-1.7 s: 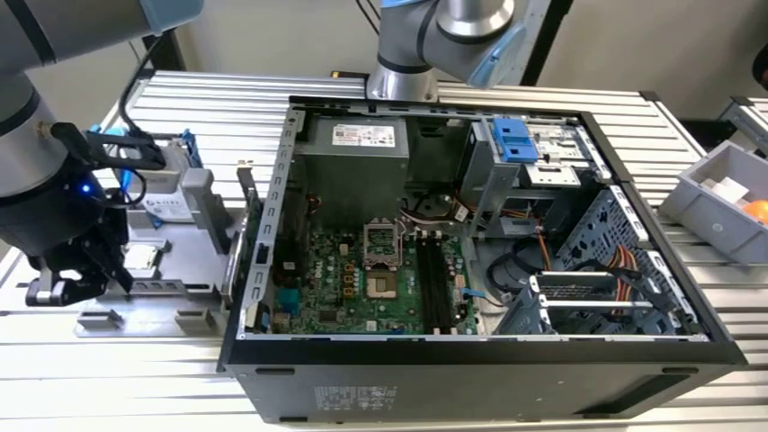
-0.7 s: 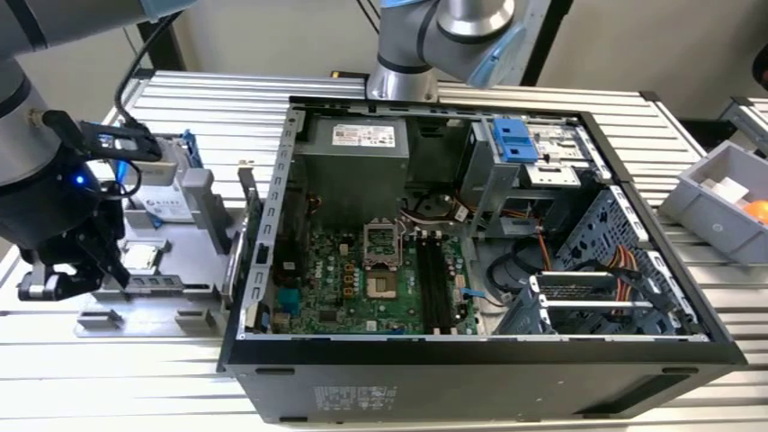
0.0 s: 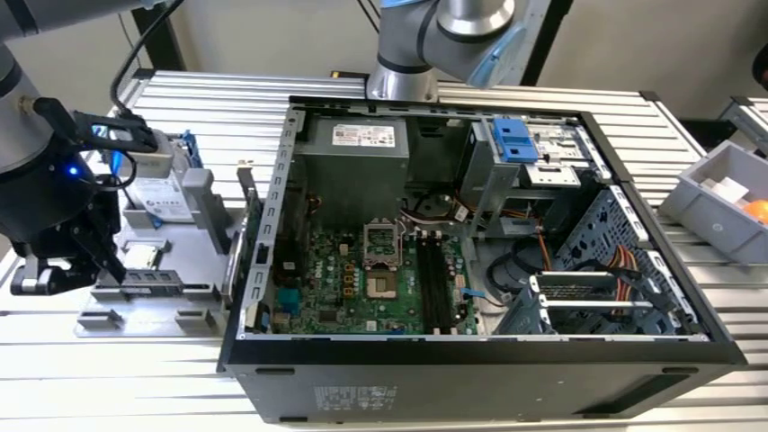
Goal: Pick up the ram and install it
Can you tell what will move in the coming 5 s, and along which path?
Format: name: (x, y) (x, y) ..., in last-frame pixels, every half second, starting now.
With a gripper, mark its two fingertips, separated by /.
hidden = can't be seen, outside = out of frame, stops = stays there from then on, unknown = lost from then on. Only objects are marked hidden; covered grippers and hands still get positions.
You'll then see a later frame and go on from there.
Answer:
RAM stick: (118, 277) (115, 275) (113, 272) (110, 269) (109, 267) (107, 263) (105, 261) (104, 259) (102, 257) (100, 255) (98, 252)
gripper: (113, 278)/(113, 278) (111, 275)/(111, 275) (108, 272)/(108, 272) (106, 270)/(106, 270) (104, 267)/(104, 267) (102, 265)/(102, 265) (100, 262)/(100, 262) (98, 260)/(98, 260) (97, 258)/(97, 258) stops

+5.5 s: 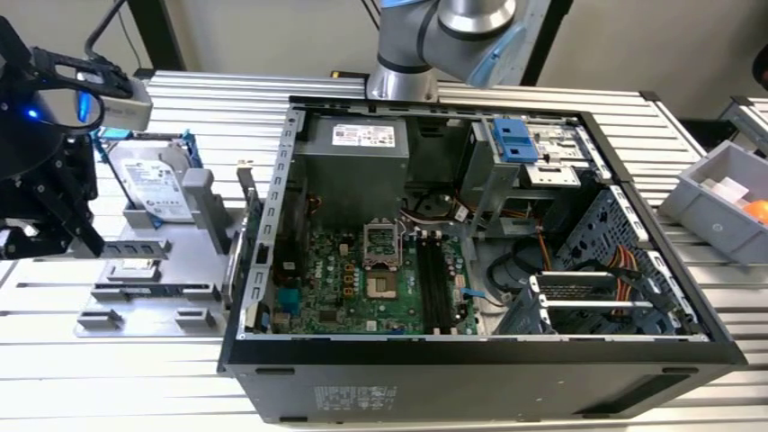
RAM stick: (96, 250) (94, 247) (91, 244) (89, 241) (86, 238) (85, 236) (83, 234) (80, 231) (76, 227) (73, 223) (69, 219)
gripper: (91, 251)/(91, 251) (89, 248)/(89, 248) (86, 245)/(86, 245) (84, 241)/(84, 241) (82, 239)/(82, 239) (82, 237)/(82, 237) (82, 235)/(82, 235) (80, 232)/(80, 232) (77, 228)/(77, 228) (74, 224)/(74, 224) (71, 220)/(71, 220)

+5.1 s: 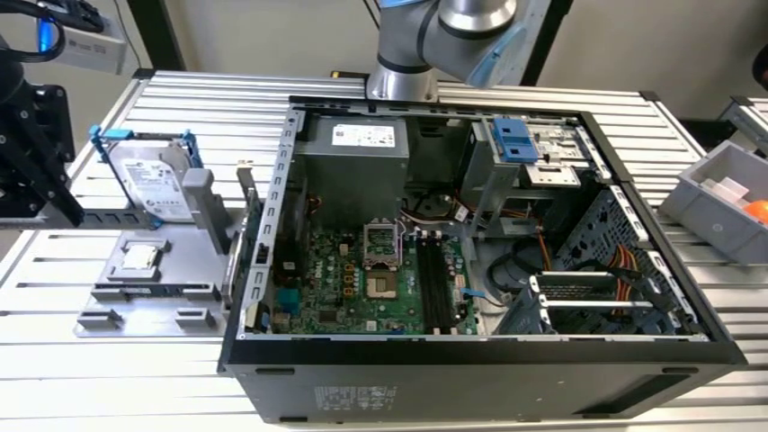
RAM stick: (68, 218) (64, 214) (61, 211) (57, 207) (57, 207) (56, 206) (57, 206) (61, 206) (67, 206) (75, 206) (83, 206)
gripper: (70, 220)/(70, 220) (67, 216)/(67, 216) (64, 211)/(64, 211) (61, 207)/(61, 207) (59, 206)/(59, 206) (59, 206)/(59, 206) (59, 206)/(59, 206) (61, 206)/(61, 206) (69, 206)/(69, 206) (76, 206)/(76, 206) (83, 207)/(83, 207)

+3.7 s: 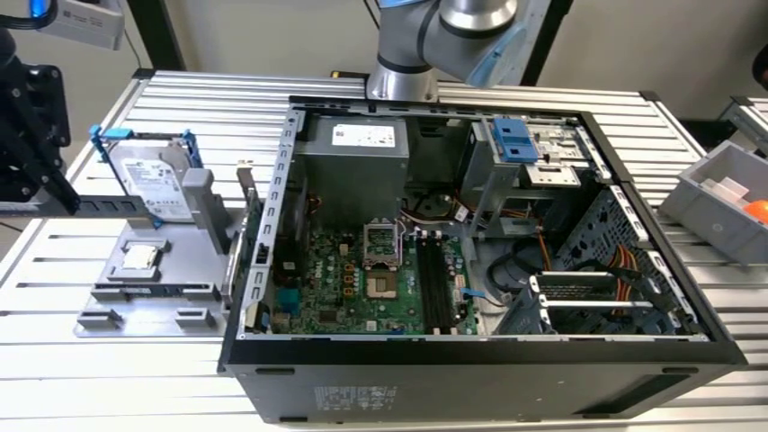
RAM stick: (62, 206) (70, 206) (78, 206) (86, 206) (94, 206) (102, 206) (110, 206) (119, 206) (128, 206) (136, 207) (144, 208)
gripper: (64, 206)/(64, 206) (72, 206)/(72, 206) (79, 206)/(79, 206) (86, 207)/(86, 207) (94, 207)/(94, 207) (103, 207)/(103, 207) (111, 207)/(111, 207) (120, 207)/(120, 207) (129, 207)/(129, 207) (138, 207)/(138, 207) (147, 207)/(147, 207)

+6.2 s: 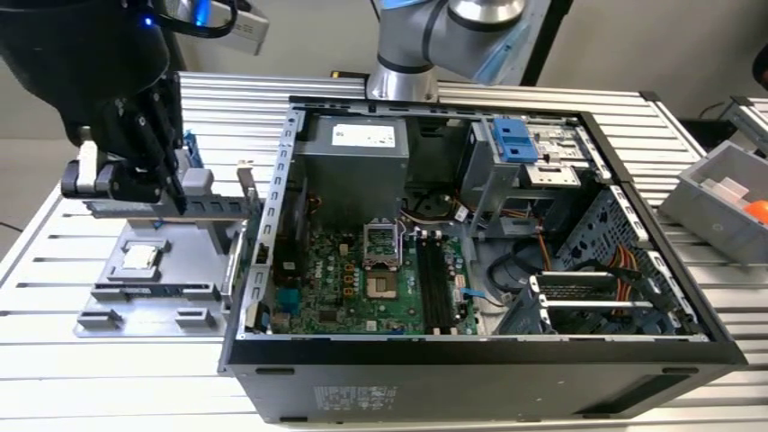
RAM stick: (170, 208) (181, 209) (191, 209) (200, 209) (205, 210) (213, 211) (221, 211) (229, 211) (236, 211) (242, 212) (249, 212)
gripper: (172, 208)/(172, 208) (183, 208)/(183, 208) (194, 208)/(194, 208) (204, 208)/(204, 208) (212, 209)/(212, 209) (219, 210)/(219, 210) (226, 211)/(226, 211) (234, 211)/(234, 211) (242, 212)/(242, 212) (250, 212)/(250, 212) (256, 212)/(256, 212)

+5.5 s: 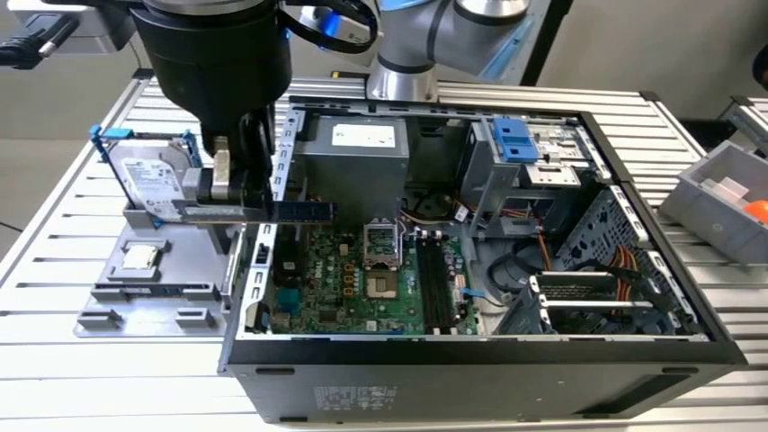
RAM stick: (256, 212) (262, 212) (270, 212) (279, 212) (288, 211) (296, 208) (304, 206) (310, 201) (315, 197) (321, 192) (324, 190)
gripper: (261, 212)/(261, 212) (267, 212)/(267, 212) (274, 212)/(274, 212) (283, 212)/(283, 212) (291, 211)/(291, 211) (299, 209)/(299, 209) (307, 206)/(307, 206) (313, 203)/(313, 203) (319, 198)/(319, 198) (325, 193)/(325, 193) (330, 188)/(330, 188)

